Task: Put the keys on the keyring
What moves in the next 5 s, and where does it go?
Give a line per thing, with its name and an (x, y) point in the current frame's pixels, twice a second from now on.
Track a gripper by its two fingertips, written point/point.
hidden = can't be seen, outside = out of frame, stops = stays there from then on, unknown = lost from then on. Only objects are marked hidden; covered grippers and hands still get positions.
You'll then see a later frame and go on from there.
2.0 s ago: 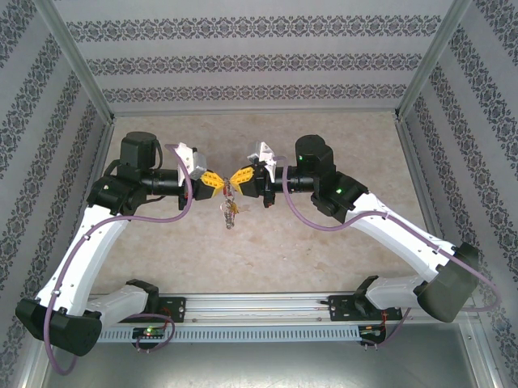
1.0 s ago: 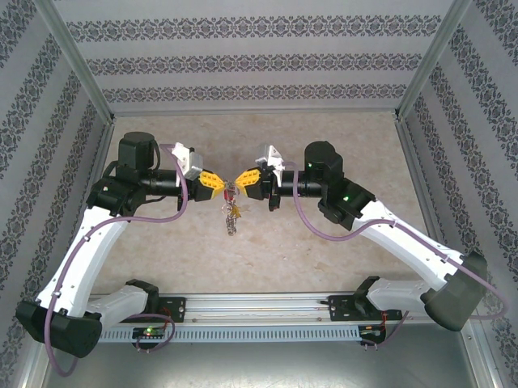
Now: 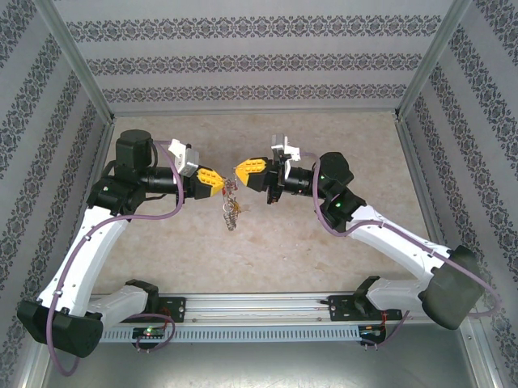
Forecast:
metal keyring bunch with red and yellow keys: (231, 203) (231, 204) (228, 196) (227, 194) (225, 193) stops
small purple-headed key: (235, 175) (234, 177) (263, 191) (269, 201) (269, 211) (270, 220) (274, 222) stops
robot's left gripper: (223, 184)/(223, 184) (223, 183)/(223, 183) (221, 178)/(221, 178) (220, 177)/(221, 177) (219, 175)/(219, 175) (219, 175)/(219, 175) (218, 176)/(218, 176) (216, 173)/(216, 173) stops
robot's right gripper: (237, 170)/(237, 170) (235, 171)/(235, 171) (268, 184)/(268, 184) (272, 209)/(272, 209) (275, 223)/(278, 223) (274, 217)/(282, 215) (269, 218)/(276, 215) (269, 222)/(276, 218) (273, 224)/(276, 222) (274, 224)/(277, 222) (272, 220)/(274, 219)

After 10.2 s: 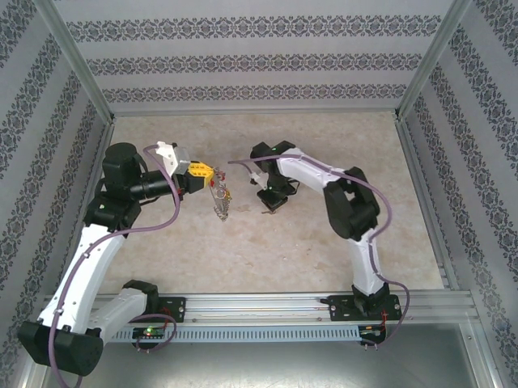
metal keyring bunch with red and yellow keys: (220, 194) (228, 191) (231, 188) (231, 187) (231, 185) (230, 187) (230, 190) (237, 195) (246, 208) stops
small purple-headed key: (269, 213) (259, 168) (251, 140) (239, 151) (236, 159) (232, 165) (235, 165) (247, 174) (248, 186) (248, 189) (252, 191)
robot's left gripper: (213, 172)/(213, 173) (222, 172)/(222, 172) (225, 165)/(225, 165) (225, 164)/(225, 164) (225, 163)/(225, 163) (225, 164)/(225, 164) (224, 166)/(224, 166) (236, 179)/(236, 179) (238, 186)/(238, 186) stops
robot's right gripper: (275, 209)/(275, 209) (263, 163)/(263, 163) (250, 134)/(250, 134) (241, 143)/(241, 143) (234, 153)/(234, 153) (232, 154)/(232, 154) (231, 154)/(231, 154) (251, 164)/(251, 164) (247, 180)/(247, 180) (249, 181)/(249, 181) (252, 183)/(252, 183)

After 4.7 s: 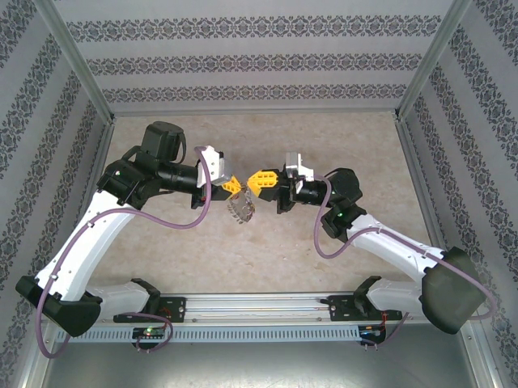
robot's left gripper: (240, 190)/(240, 190) (237, 191)/(237, 191) (236, 189)/(236, 189) (235, 189)/(235, 189) (234, 184)/(234, 184) (234, 182)/(234, 183) stops

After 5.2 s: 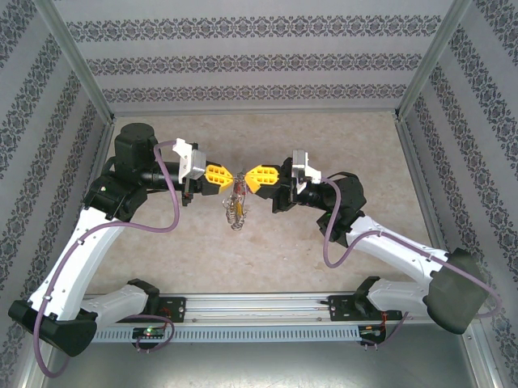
metal keyring bunch with red and yellow keys: (236, 202) (236, 200) (234, 203) (236, 202) (236, 200) (235, 202) (235, 202) (234, 201) (233, 201) (234, 201) (226, 200)
robot's right gripper: (247, 176)/(247, 176) (246, 176)/(246, 176) (244, 177)/(244, 177) (246, 176)/(246, 176) (245, 176)/(245, 176) (244, 175)/(244, 175) (243, 175)/(243, 175) (241, 175)/(241, 175) (240, 175)/(240, 175) (240, 176)/(240, 176) (236, 181)/(236, 181)

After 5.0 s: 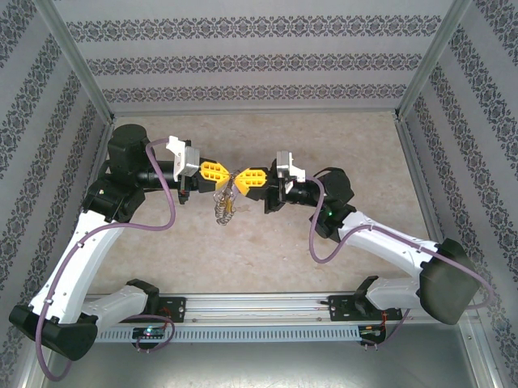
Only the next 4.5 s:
metal keyring bunch with red and yellow keys: (226, 200) (234, 200) (237, 200) (235, 201) (234, 201) (236, 200) (235, 200) (231, 201) stops

